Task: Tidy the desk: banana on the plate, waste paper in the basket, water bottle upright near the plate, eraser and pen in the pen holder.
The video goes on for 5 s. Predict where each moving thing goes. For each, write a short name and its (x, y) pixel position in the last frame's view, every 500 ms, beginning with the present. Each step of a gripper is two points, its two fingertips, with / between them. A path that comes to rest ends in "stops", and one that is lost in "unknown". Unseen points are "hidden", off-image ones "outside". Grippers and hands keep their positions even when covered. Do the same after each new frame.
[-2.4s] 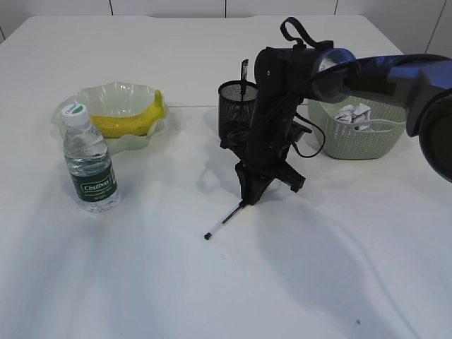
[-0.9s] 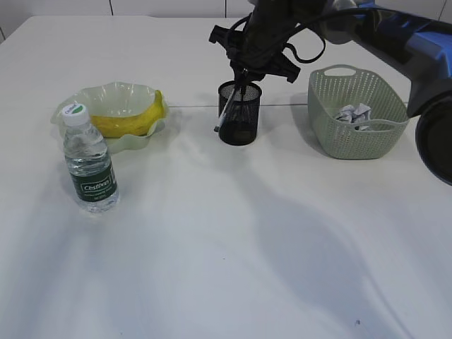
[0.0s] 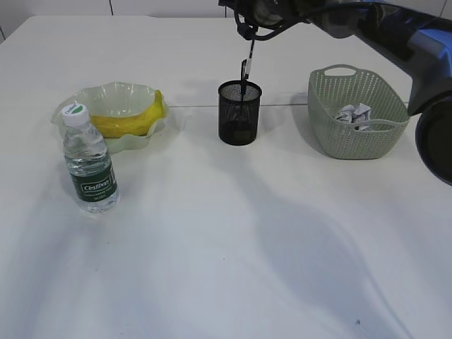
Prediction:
black and clear pen: (251, 49) (251, 68) (251, 83) (248, 92) (244, 98) (246, 101) stops
robot's right gripper: (260, 16)/(264, 17) (260, 29)/(264, 29) (257, 47)/(261, 47) (257, 48)/(261, 48) (252, 47)/(266, 48) outside outside outside stops

